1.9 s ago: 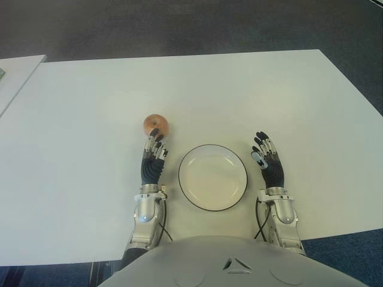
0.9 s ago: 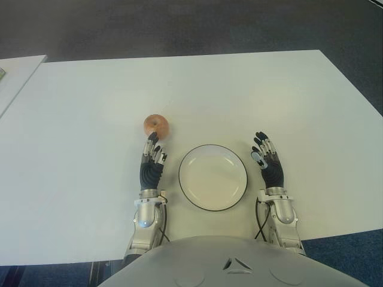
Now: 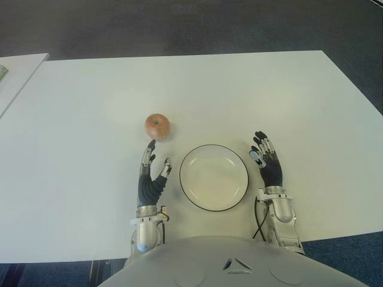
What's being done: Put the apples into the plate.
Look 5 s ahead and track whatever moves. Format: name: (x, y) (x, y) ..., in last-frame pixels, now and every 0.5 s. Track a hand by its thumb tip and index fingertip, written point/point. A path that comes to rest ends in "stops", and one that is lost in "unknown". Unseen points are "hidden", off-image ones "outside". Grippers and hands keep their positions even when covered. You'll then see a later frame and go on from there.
left robot hand: (169, 159)/(154, 140) (169, 150)/(157, 125) (174, 155)/(162, 122) (176, 153)/(164, 116) (173, 144)/(164, 108) (172, 142)/(164, 110) (172, 142)/(166, 112) (175, 142)/(169, 114) (176, 141)/(169, 113) (177, 139)/(170, 111) (178, 135)/(172, 108)
right robot hand: (250, 151)/(256, 133) (250, 149)/(256, 132) (250, 147)/(256, 129) stops

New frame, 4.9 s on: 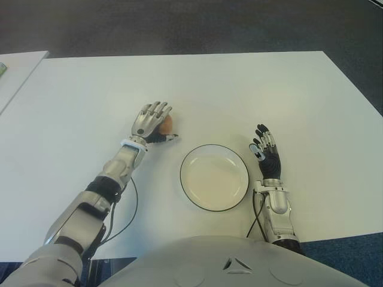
red-yellow apple: (160, 124) (160, 122) (160, 121) (161, 121) (161, 121) (162, 122) (164, 118) (166, 108) (168, 106) (184, 119) (207, 141)
left robot hand: (178, 136)/(172, 108) (178, 133)/(172, 109) (178, 132)/(171, 110) (179, 131)/(171, 111) (181, 131)/(172, 111) (182, 132)/(173, 113) (183, 130)/(175, 108) (188, 122)/(180, 96) (190, 121)/(182, 94) (205, 135)/(199, 107) (225, 160)/(224, 129)

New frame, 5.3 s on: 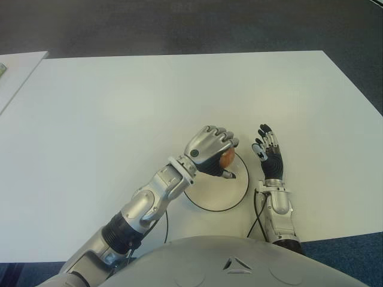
red-yellow apple: (220, 155) (219, 161) (219, 167) (219, 169) (220, 167) (218, 167) (217, 170) (222, 171) (216, 157) (217, 157) (223, 159)
left robot hand: (236, 177)/(238, 144) (232, 185)/(237, 152) (231, 192)/(238, 159) (230, 192)/(237, 161) (232, 191)/(238, 160) (233, 190)/(235, 158) (235, 193)/(234, 160) (238, 192)/(246, 149) (239, 193)/(247, 149) (229, 169)/(222, 130) (180, 149)/(169, 134)

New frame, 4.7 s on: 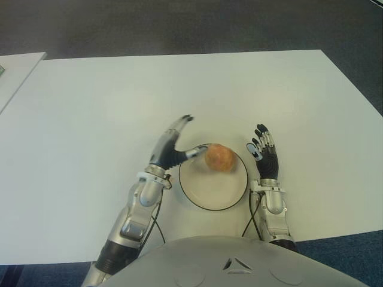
left robot hand: (207, 147)/(193, 118) (163, 149)/(153, 145) (156, 150)/(143, 141) (160, 153)/(153, 142) (164, 152)/(160, 139) (171, 155)/(161, 141) (172, 156)/(161, 144) (170, 160)/(161, 147) (170, 162)/(161, 148) stops
right robot hand: (247, 143)/(257, 126) (247, 145)/(256, 126) (246, 145)/(254, 126) (244, 144)/(252, 125) (244, 144)/(250, 124) (242, 145)/(250, 124) (241, 149)/(248, 127) (241, 154)/(246, 132) (242, 155)/(246, 132) (244, 155)/(246, 132) (246, 153)/(247, 131)

